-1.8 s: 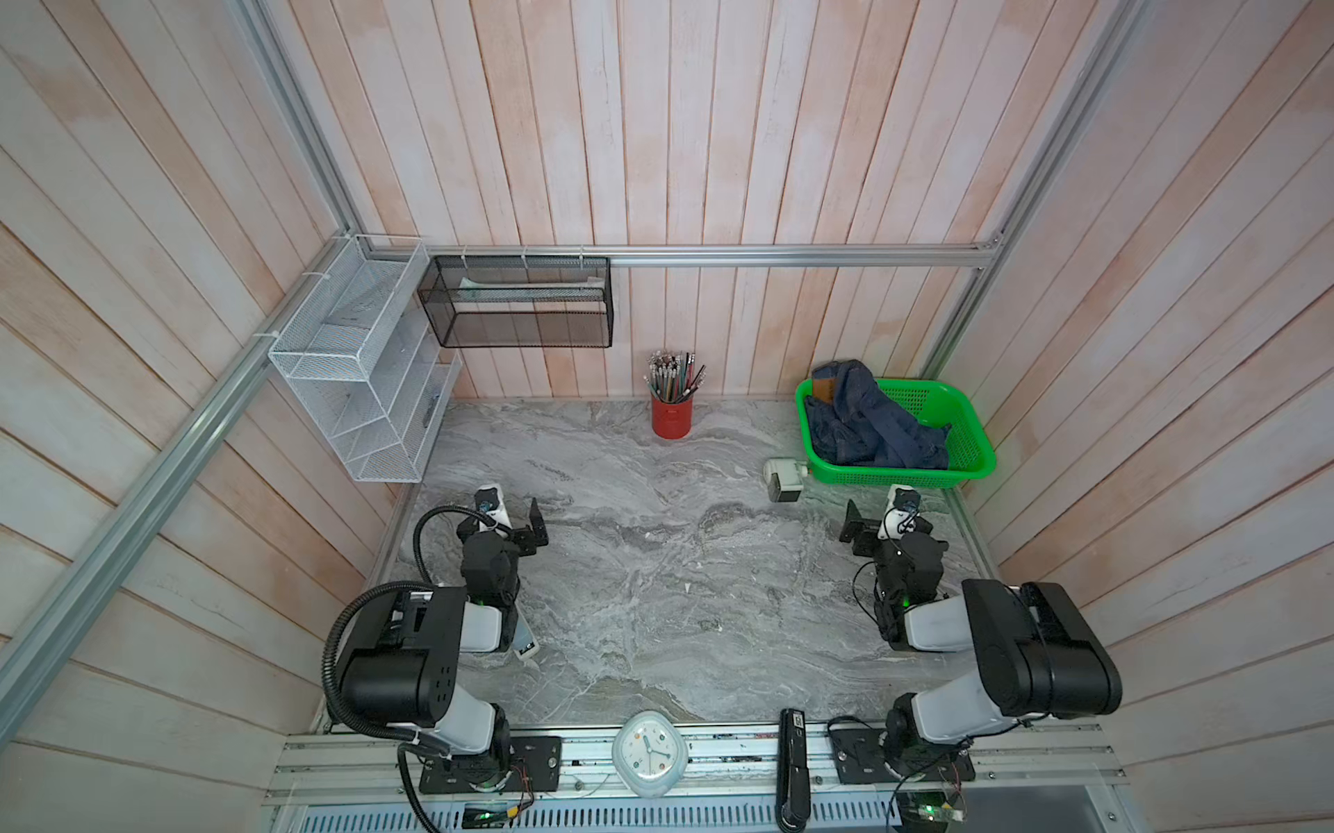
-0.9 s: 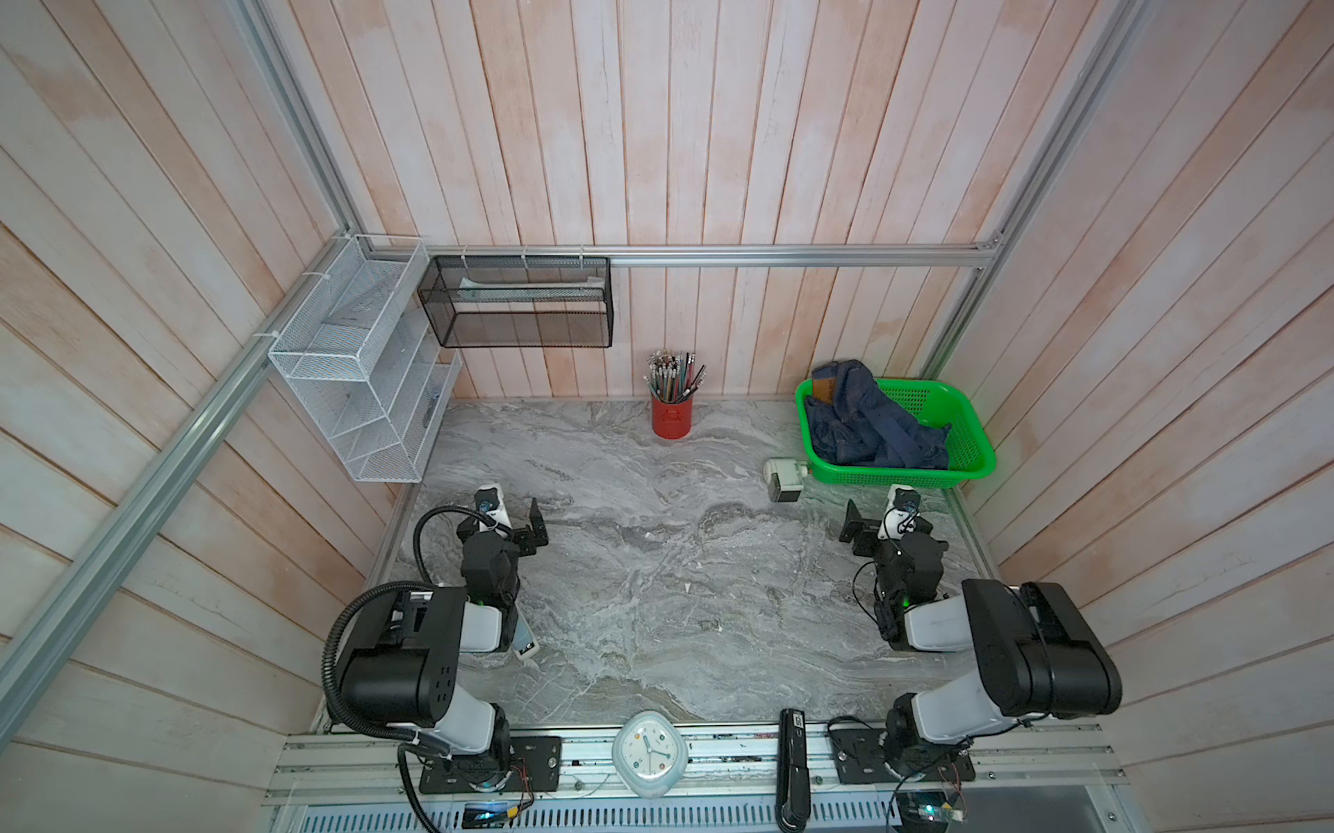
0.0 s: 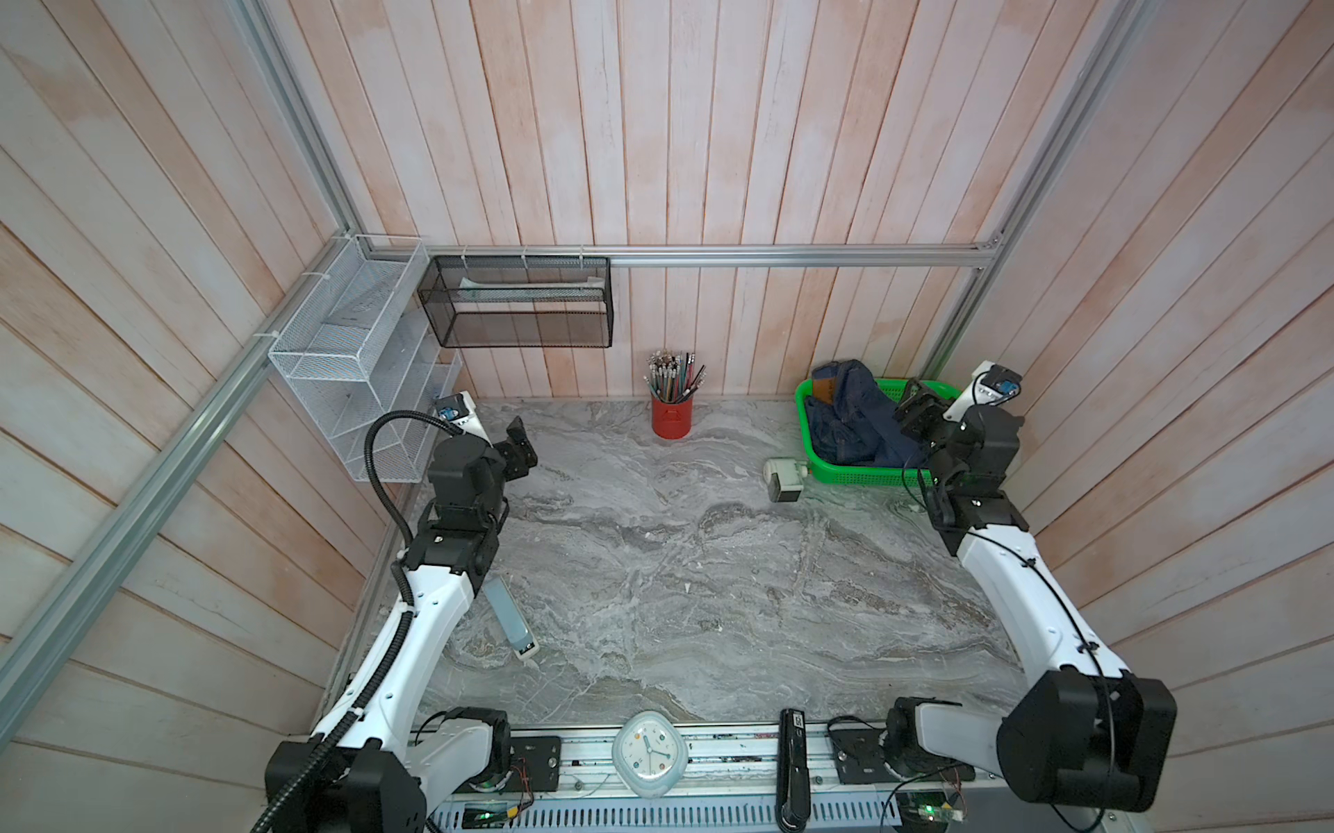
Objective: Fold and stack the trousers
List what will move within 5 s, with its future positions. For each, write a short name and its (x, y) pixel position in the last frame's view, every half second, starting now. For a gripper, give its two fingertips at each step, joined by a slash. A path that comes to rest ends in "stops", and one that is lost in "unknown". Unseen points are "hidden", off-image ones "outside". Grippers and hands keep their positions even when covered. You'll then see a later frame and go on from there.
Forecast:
dark blue jeans: (867, 423) (867, 423) (867, 423) (867, 422) (867, 421) (872, 389) (881, 328) (908, 279) (966, 245) (1061, 258) (1052, 286)
robot's left gripper: (473, 435)/(518, 421) (565, 465)/(607, 459) (612, 484)/(652, 481) (628, 480)/(669, 479) (628, 482)/(669, 481) (626, 481)/(668, 481) (640, 471)/(683, 471) (690, 480)/(732, 484) (711, 476)/(751, 480) (714, 487)/(752, 492) (707, 475)/(746, 485)
robot's right gripper: (912, 381)/(946, 399) (882, 350)/(916, 366) (851, 356)/(890, 368) (845, 385)/(879, 397) (852, 389)/(853, 389) (869, 323)/(869, 324) (913, 226)/(914, 226) (997, 126)/(998, 127) (1097, 50)/(1098, 50) outside outside

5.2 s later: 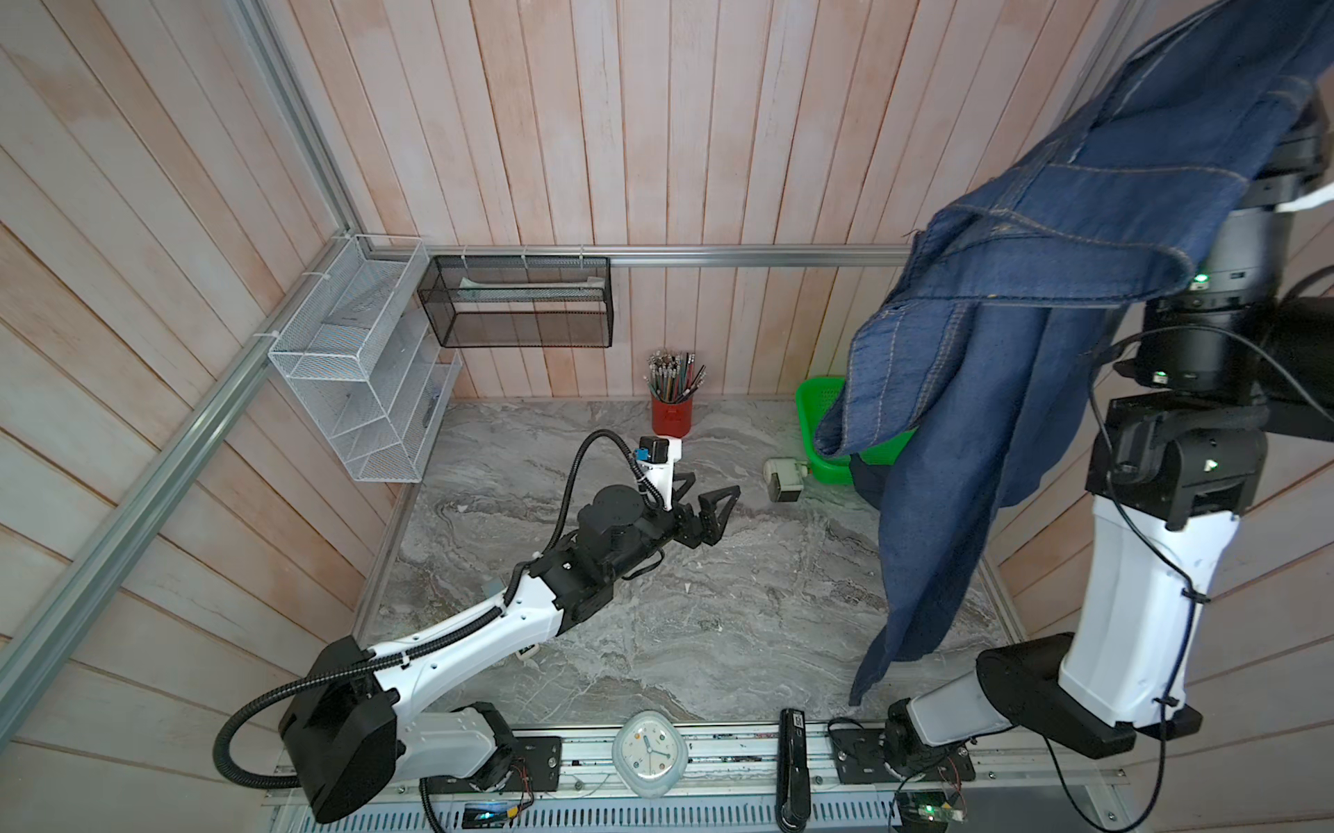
dark blue jeans: (1048, 296) (900, 330) (753, 365) (705, 403) (735, 408) (749, 410) (680, 412) (508, 442) (634, 451) (648, 532) (709, 563)
robot's left gripper: (697, 477)/(739, 490) (644, 463)/(690, 494) (535, 459)/(600, 461) (517, 448)/(587, 451) (568, 431)/(627, 448) (615, 425)/(661, 456) (550, 406)/(552, 407) (295, 374)/(298, 373) (530, 392)/(532, 392) (712, 525)/(713, 526) (801, 565)/(842, 601)
robot's right gripper: outside (764, 151)/(764, 151) (650, 188)/(651, 188) (709, 233)/(709, 233) (732, 239)/(732, 238) (760, 240)/(761, 240) (728, 267)/(729, 267) (552, 295)/(552, 295) (690, 296)/(693, 296) (786, 379)/(814, 390) (865, 382)/(896, 402)

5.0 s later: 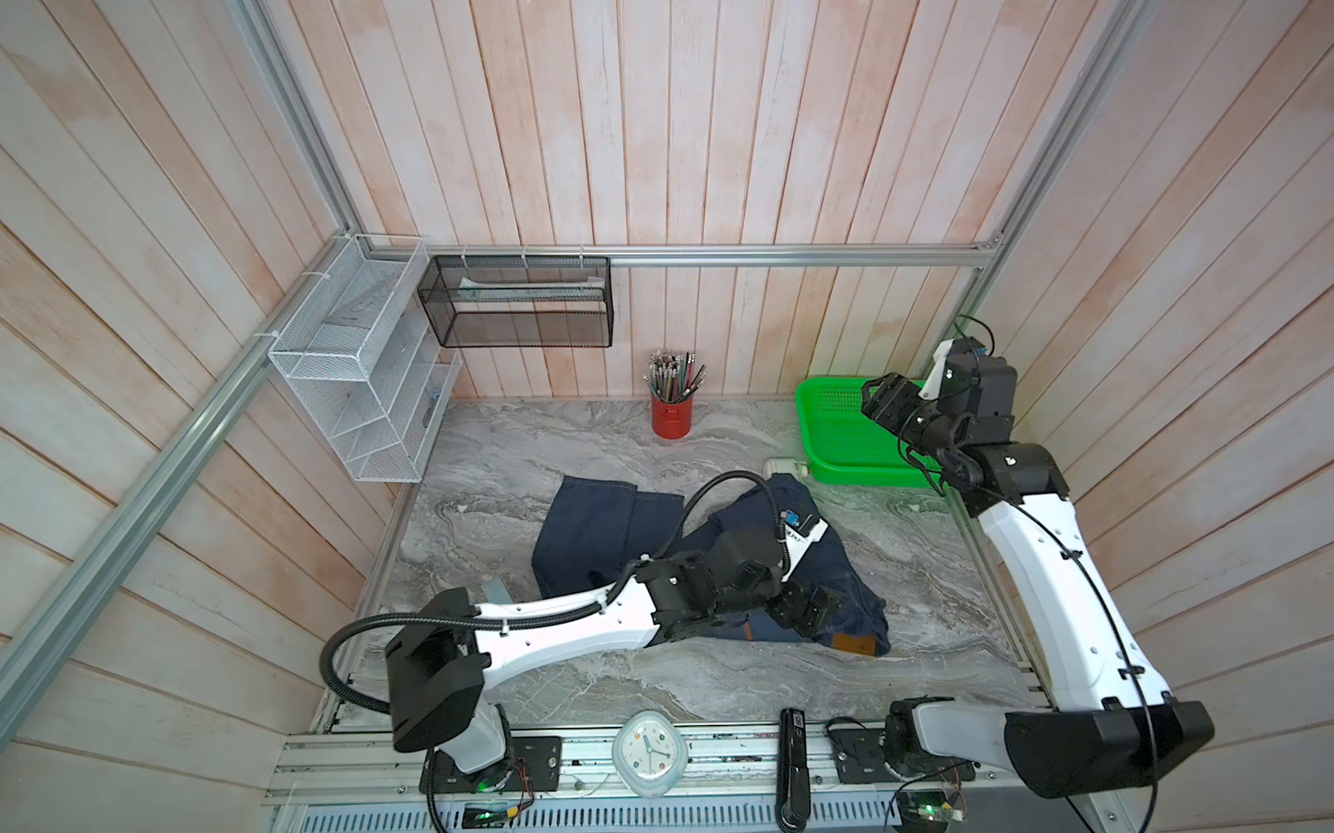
dark blue jeans: (713, 564) (730, 581) (730, 581) (730, 581) (730, 581) (731, 582) (731, 583) (732, 583) (732, 583) (721, 579) (689, 537)
robot's left gripper: (799, 560)/(844, 599) (696, 477)/(749, 490) (535, 526)/(581, 508) (536, 523)/(574, 509) (557, 493)/(575, 489) (500, 475)/(500, 475) (413, 486)/(414, 486) (437, 477)/(438, 476) (438, 474)/(439, 474) (428, 465)/(429, 464) (363, 457)/(364, 456)
robot's right gripper: (865, 385)/(896, 405) (839, 457)/(866, 478) (807, 543)/(834, 564) (803, 545)/(830, 566) (803, 542)/(831, 563) (830, 538)/(860, 564) (863, 547)/(887, 580) (790, 609)/(831, 641) (789, 651)/(840, 681) (802, 654)/(809, 657) (718, 553)/(755, 551)

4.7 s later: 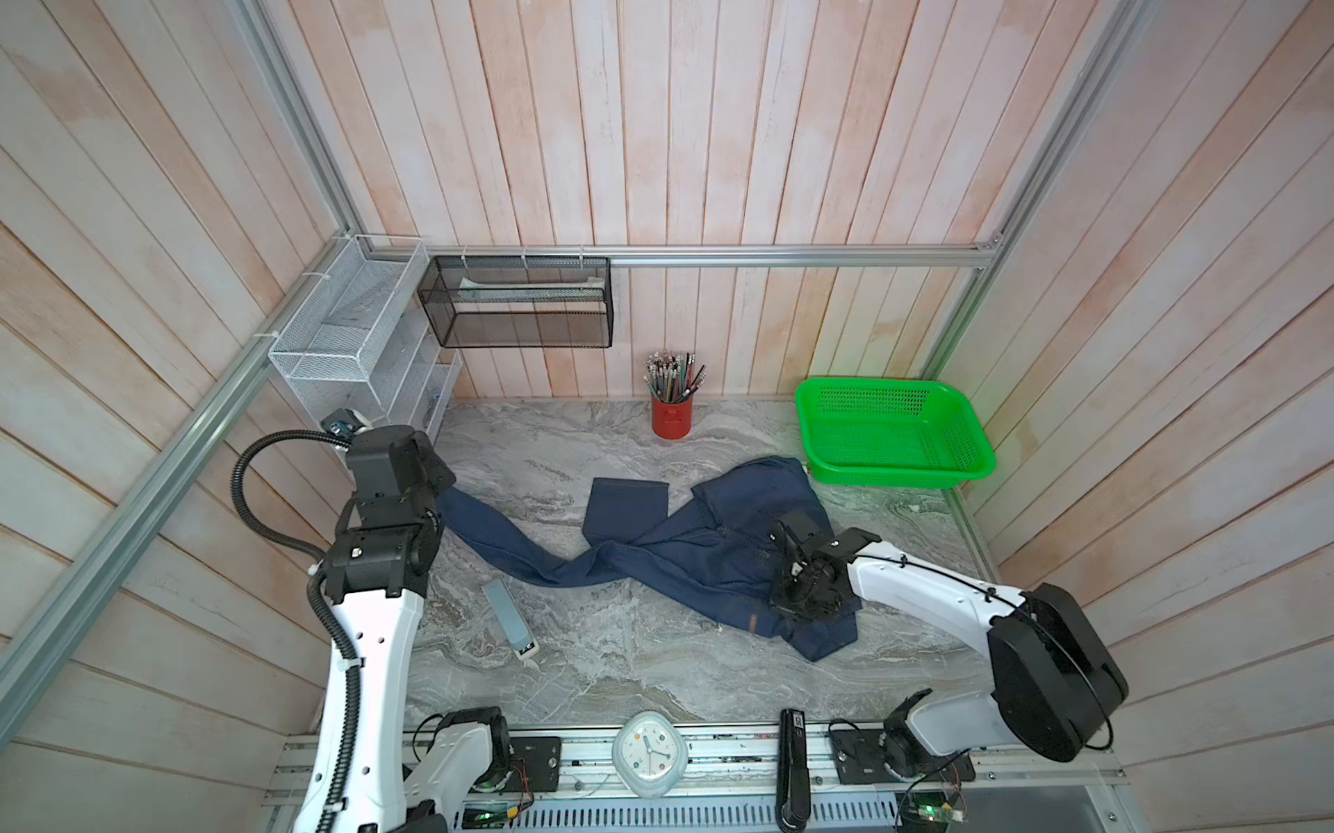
dark blue jeans: (698, 550) (684, 530) (675, 519) (682, 517) (703, 514) (718, 500) (727, 476) (803, 477) (763, 521) (732, 557) (733, 571)
robot's left gripper: (406, 460)/(406, 460) (371, 458)/(372, 458) (389, 459)/(390, 459) (394, 460)/(394, 460) (389, 463)/(390, 462) (392, 502)/(393, 502) (389, 422)/(389, 421) (351, 460)/(351, 459) (390, 530)/(390, 529) (392, 544)/(393, 544) (356, 576)/(380, 548)
robot's right gripper: (784, 614)/(787, 615) (725, 561)/(769, 560) (783, 596)/(814, 627) (772, 594)/(787, 616) (823, 538)/(823, 539) (961, 530)/(962, 530) (917, 399)/(917, 400) (1059, 383)/(1059, 383) (994, 527)/(995, 528) (995, 559)/(995, 559) (1000, 571)/(1021, 605)

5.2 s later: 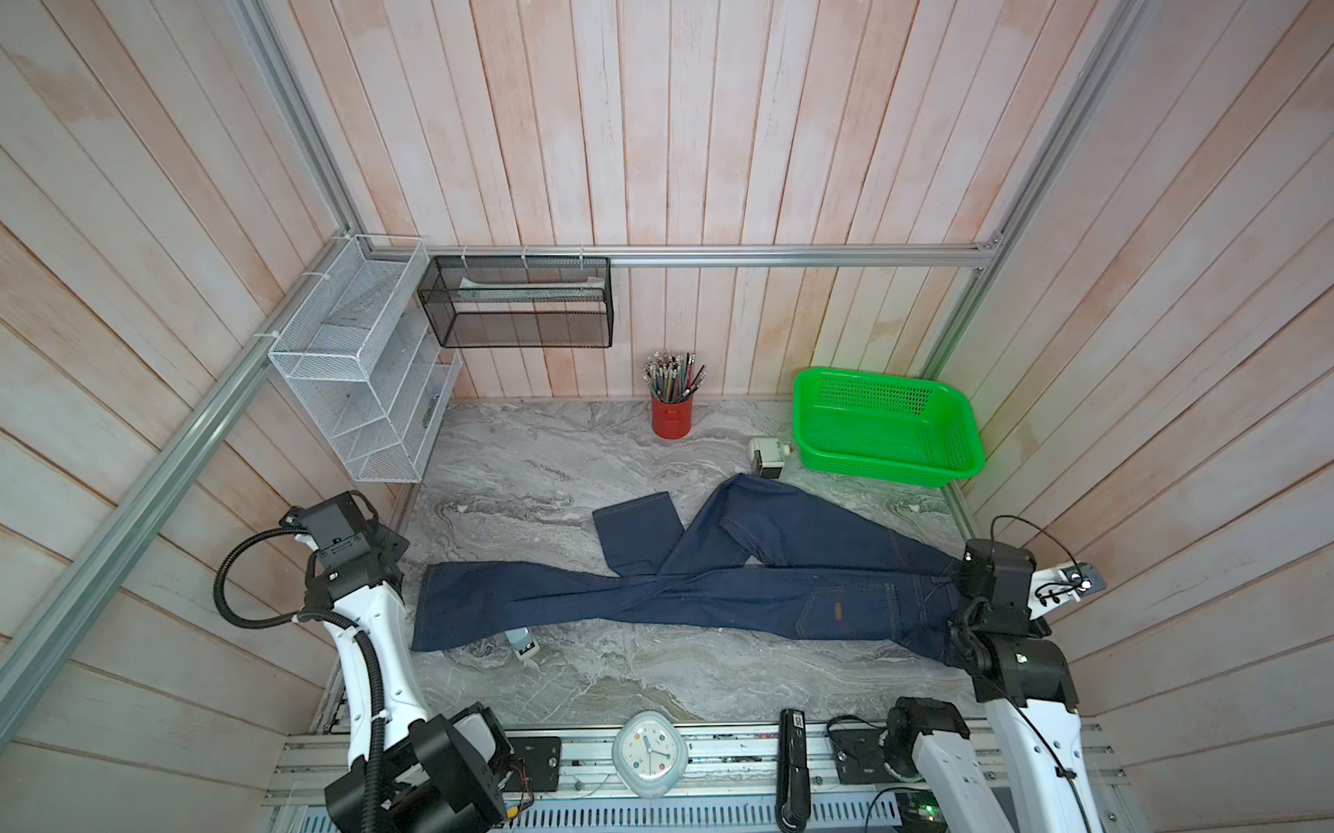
dark blue jeans: (725, 575) (725, 575) (725, 575) (725, 575) (725, 575) (717, 571) stops
robot's left gripper: (358, 567)/(381, 539) (568, 463)/(599, 456) (617, 494)/(649, 496) (649, 490)/(683, 500) (655, 497)/(660, 498) (608, 463)/(610, 463) (486, 390)/(487, 390) (464, 419)/(488, 414) (522, 460)/(557, 453) (563, 491)/(592, 485) (554, 482)/(583, 475)
robot's right gripper: (998, 562)/(1025, 606) (903, 485)/(930, 519) (863, 488)/(893, 516) (858, 496)/(889, 522) (859, 499)/(889, 525) (858, 501)/(889, 527) (831, 518)/(864, 540) (831, 539)/(868, 560) (848, 561)/(883, 582) (865, 558)/(875, 566) (802, 577)/(802, 578)

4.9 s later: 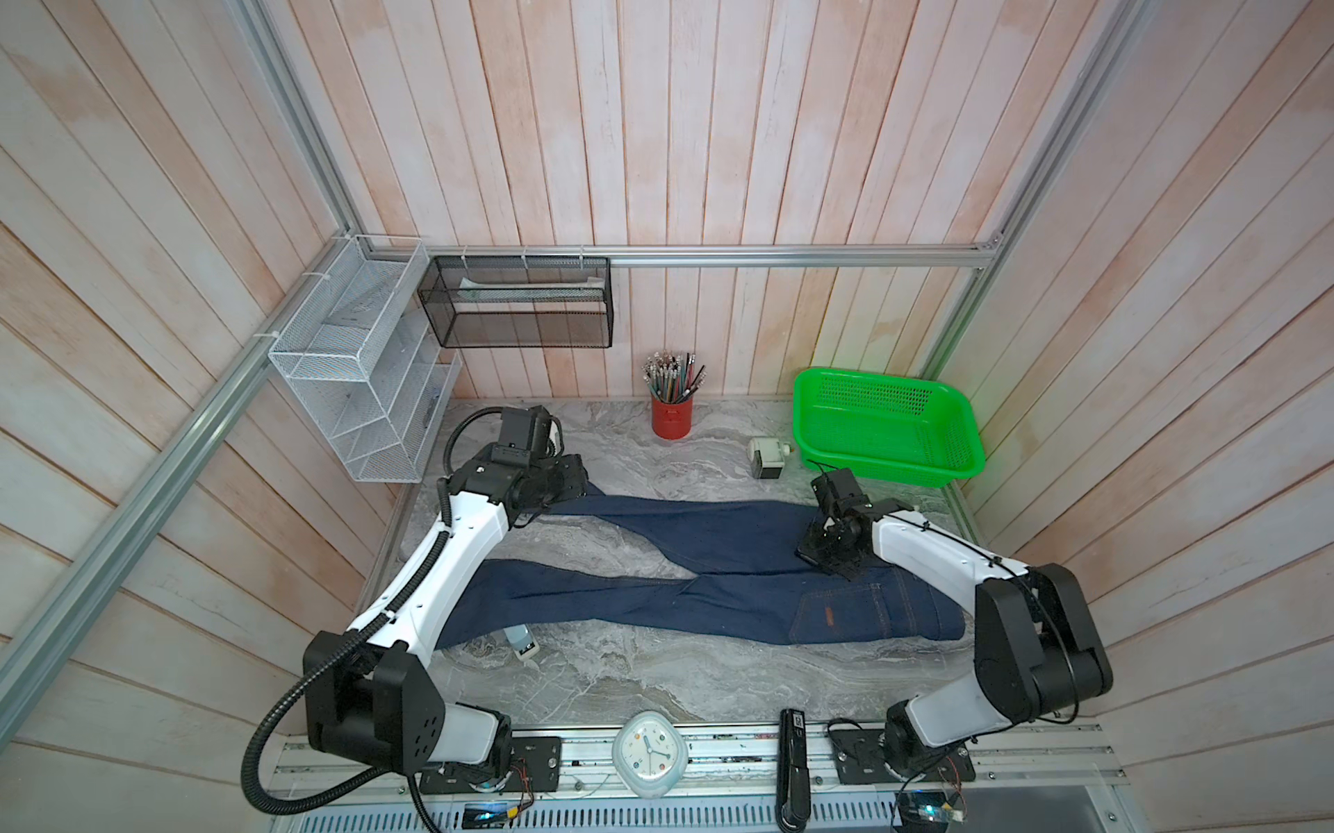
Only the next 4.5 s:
dark blue jeans: (707, 569) (710, 571) (712, 574) (713, 575) (714, 578) (718, 582) (727, 591) (731, 595) (727, 584) (721, 569)
robot's left gripper: (558, 483)/(587, 477) (533, 477)/(563, 469) (525, 474)/(556, 466) (519, 473)/(551, 465) (511, 471)/(543, 463) (511, 467)/(542, 458) (505, 466)/(536, 457) (496, 457)/(528, 446) stops
robot's right gripper: (812, 560)/(812, 560) (827, 695)/(827, 695) (794, 580)/(834, 603) (845, 568)/(875, 610) (853, 640)/(855, 644) (860, 689)/(861, 689) (831, 699)/(849, 723) (874, 546)/(899, 589) (911, 566)/(918, 581) (903, 517)/(907, 529)

